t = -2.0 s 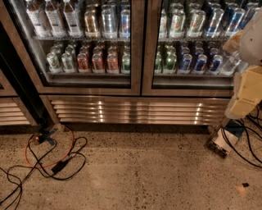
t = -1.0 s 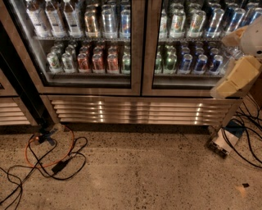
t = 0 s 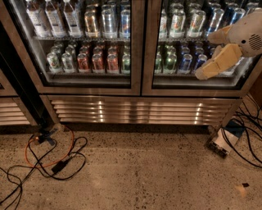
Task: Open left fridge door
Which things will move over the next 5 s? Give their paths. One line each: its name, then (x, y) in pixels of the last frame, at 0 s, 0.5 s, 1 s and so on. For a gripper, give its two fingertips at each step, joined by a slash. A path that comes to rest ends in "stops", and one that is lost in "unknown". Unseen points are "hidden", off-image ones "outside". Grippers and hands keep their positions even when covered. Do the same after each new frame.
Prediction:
robot gripper: (197, 75)/(209, 38) (179, 71)/(190, 35) (160, 62)/(168, 29) (159, 61)/(168, 28) (153, 56)/(164, 24) (145, 50)/(158, 18) (136, 43)/(151, 12) (131, 35)/(146, 6) (126, 26)/(141, 0) (129, 29)/(149, 0) (132, 31)/(156, 1)

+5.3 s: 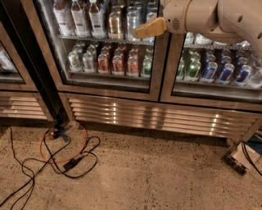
robot gripper: (134, 33)/(161, 1) (139, 33)/(168, 2) (145, 39)/(176, 10) (149, 42)/(182, 13) (149, 42)/(181, 13) (145, 40)/(175, 9) (136, 35)/(165, 6) (131, 32)/(160, 3) (124, 28)/(154, 0) (120, 22)/(150, 0) (118, 18)/(147, 0)

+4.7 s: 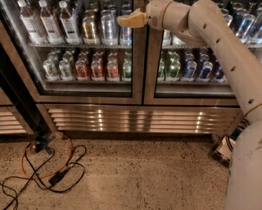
robot gripper: (119, 21)/(148, 0) (117, 17)/(147, 0) (118, 14)/(147, 0) (116, 14)/(146, 0) (116, 12)/(144, 0) (116, 10)/(144, 0) (121, 5)/(138, 0) (128, 1)/(133, 0) (129, 1)/(133, 0) (130, 0)/(134, 0) (132, 0)/(136, 0)

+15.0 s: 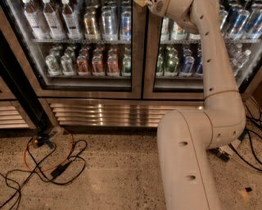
robot gripper: (134, 0)/(138, 0) (126, 1)/(143, 0) (121, 3)/(148, 0) (121, 4)/(148, 0) (120, 4)/(147, 0) (120, 4)/(147, 0) (120, 4)/(147, 0) (120, 4)/(147, 0) (120, 4)/(147, 0) (123, 3)/(144, 0) (126, 1)/(141, 0)

